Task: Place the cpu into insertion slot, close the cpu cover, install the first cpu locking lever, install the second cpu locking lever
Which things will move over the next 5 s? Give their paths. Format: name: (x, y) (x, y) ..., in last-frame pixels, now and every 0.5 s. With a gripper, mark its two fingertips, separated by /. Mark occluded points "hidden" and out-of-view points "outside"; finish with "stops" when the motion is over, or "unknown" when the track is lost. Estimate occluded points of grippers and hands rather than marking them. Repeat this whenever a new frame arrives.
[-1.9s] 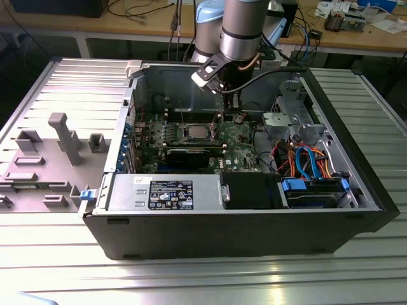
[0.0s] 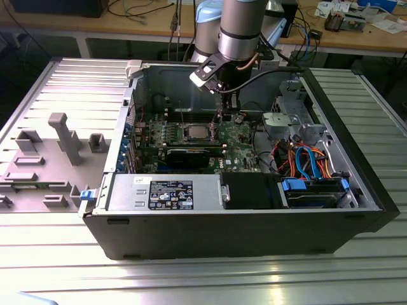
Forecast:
metal CPU socket cover: (215, 122) (215, 122) (214, 122) (214, 122) (213, 122) (212, 122) (205, 126) (198, 130) stops
gripper: (226, 119)/(226, 119) (225, 119)/(225, 119) (224, 119)/(224, 119) (223, 119)/(223, 119) (221, 119)/(221, 119) (220, 119)/(220, 119) (219, 120)/(219, 119) (219, 120)/(219, 119) stops

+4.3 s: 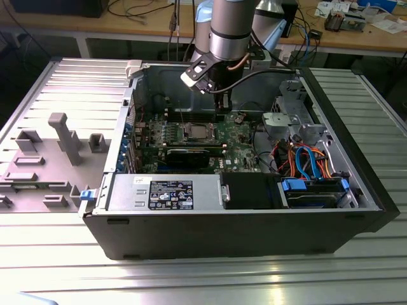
thin metal CPU locking lever: (214, 126) (213, 126) (212, 126) (211, 126) (209, 127) (208, 127) (208, 127) (207, 128) (204, 129) (202, 131) (202, 132)
gripper: (219, 120)/(219, 119) (217, 120)/(217, 120) (215, 120)/(215, 120) (213, 121)/(213, 121) (210, 122)/(210, 121) (209, 122)/(208, 122) (208, 122)/(208, 122) (208, 122)/(208, 122) (201, 124)/(201, 124) (197, 126)/(197, 126) (197, 127)/(197, 127)

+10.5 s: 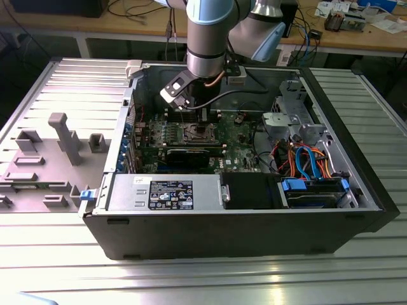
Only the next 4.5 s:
gripper: (200, 131)/(200, 130) (201, 131)/(201, 130) (201, 128)/(201, 128) (201, 123)/(201, 123) (201, 121)/(201, 121) (202, 120)/(202, 120) stops

